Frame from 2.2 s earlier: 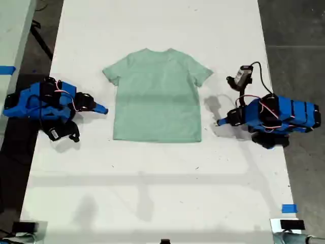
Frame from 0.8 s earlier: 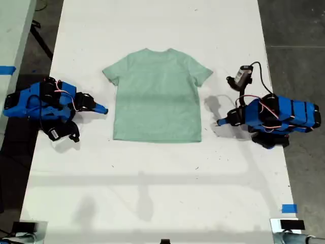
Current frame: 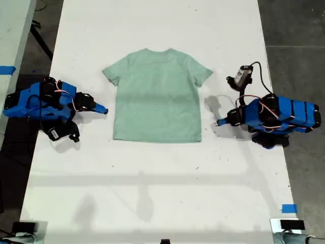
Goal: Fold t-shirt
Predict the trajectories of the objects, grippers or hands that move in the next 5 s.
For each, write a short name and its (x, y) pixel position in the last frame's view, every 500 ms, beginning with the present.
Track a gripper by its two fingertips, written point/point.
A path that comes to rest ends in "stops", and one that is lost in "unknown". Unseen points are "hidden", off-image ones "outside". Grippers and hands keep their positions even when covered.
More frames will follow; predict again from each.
robot's left gripper: (104, 113)/(105, 113) (104, 113)/(105, 113) (104, 113)/(105, 113) (104, 113)/(105, 113) (104, 113)/(105, 113) (104, 112)/(108, 109) (101, 115)/(102, 114) (105, 101)/(105, 101) (106, 72)/(106, 72) (102, 64)/(112, 60) (103, 65)/(114, 61)
robot's right gripper: (219, 123)/(219, 123) (219, 123)/(219, 123) (219, 123)/(219, 123) (219, 123)/(219, 123) (219, 123)/(219, 123) (219, 123)/(219, 123) (218, 124)/(218, 124) (219, 103)/(219, 103) (222, 67)/(222, 67) (224, 58)/(214, 54) (216, 66)/(201, 63)

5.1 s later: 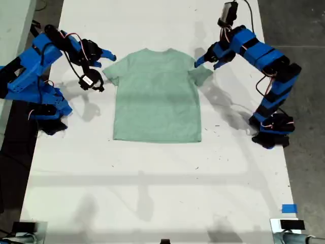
robot's left gripper: (103, 66)/(114, 62) (102, 68)/(113, 64) (102, 69)/(113, 65) (104, 69)/(115, 66) (105, 71)/(116, 67) (109, 73)/(120, 70) (115, 71)/(126, 68) (111, 69)/(112, 69) (122, 46)/(122, 46) (153, 65)/(154, 65) (143, 64)/(155, 64)
robot's right gripper: (215, 68)/(200, 66) (215, 71)/(212, 71) (210, 65)/(209, 65) (183, 68)/(183, 68) (173, 71)/(162, 68) (196, 64)/(187, 62) (200, 76)/(191, 75) (204, 79)/(195, 78) (209, 83)/(200, 81) (215, 90)/(207, 89) (215, 100)/(205, 99)

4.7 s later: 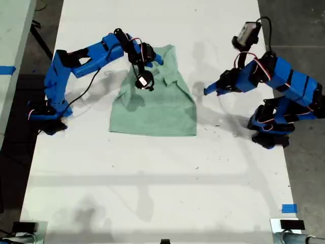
mint green t-shirt: (153, 94) (153, 94) (153, 94) (153, 94) (157, 93) (165, 98) (161, 99) (159, 99) (159, 99) (158, 99) (152, 101)
robot's left gripper: (155, 65)/(163, 63) (135, 83)/(146, 86) (124, 110)/(135, 113) (123, 111)/(133, 113) (119, 110)/(130, 112) (119, 110)/(129, 111) (119, 109)/(129, 111) (119, 110)/(129, 111) (119, 116)/(129, 118) (121, 122)/(132, 124) (115, 118)/(116, 118)
robot's right gripper: (217, 93)/(208, 91) (214, 106)/(202, 105) (207, 113)/(196, 114) (204, 117)/(193, 118) (196, 113)/(195, 113) (199, 110)/(198, 110) (180, 122)/(180, 122) (182, 114)/(169, 117) (200, 104)/(188, 105) (201, 104)/(191, 105) (205, 105)/(195, 106)

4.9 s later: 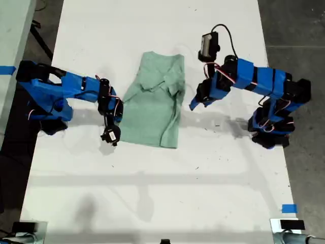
mint green t-shirt: (152, 101) (150, 101) (153, 102) (153, 102) (153, 102) (153, 102) (153, 102) (153, 102) (153, 102) (154, 112) (154, 118)
robot's left gripper: (119, 121)/(119, 121) (117, 108)/(117, 108) (140, 124)/(141, 124) (135, 113)/(148, 117) (108, 109)/(121, 113) (110, 125)/(122, 130) (115, 130)/(127, 134) (119, 137)/(130, 142) (124, 138)/(125, 139) (127, 148)/(128, 149) (126, 162)/(126, 162)
robot's right gripper: (204, 105)/(194, 106) (206, 105)/(197, 106) (208, 106)/(199, 106) (208, 106)/(199, 107) (209, 117)/(201, 117) (188, 135)/(173, 136) (176, 139)/(161, 140) (174, 143)/(162, 145) (171, 144)/(169, 144) (173, 151)/(172, 151) (176, 163)/(175, 163)

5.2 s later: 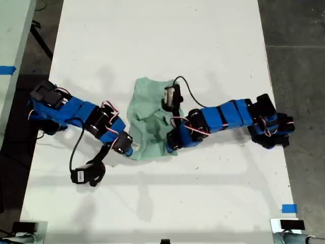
mint green t-shirt: (154, 119) (157, 106) (157, 103) stops
robot's left gripper: (129, 153)/(129, 153) (138, 102)/(139, 102) (139, 86)/(139, 86) (133, 66)/(145, 67) (111, 69)/(116, 69) (99, 103)/(99, 103) (102, 109)/(102, 109) (103, 110)/(103, 110) stops
robot's right gripper: (172, 149)/(171, 150) (171, 110)/(170, 110) (174, 92)/(173, 92) (190, 73)/(175, 72) (225, 75)/(221, 74) (223, 103)/(223, 103) (178, 101)/(178, 101) (160, 108)/(160, 108) (160, 95)/(160, 95) (174, 63)/(174, 63) (214, 97)/(213, 97)

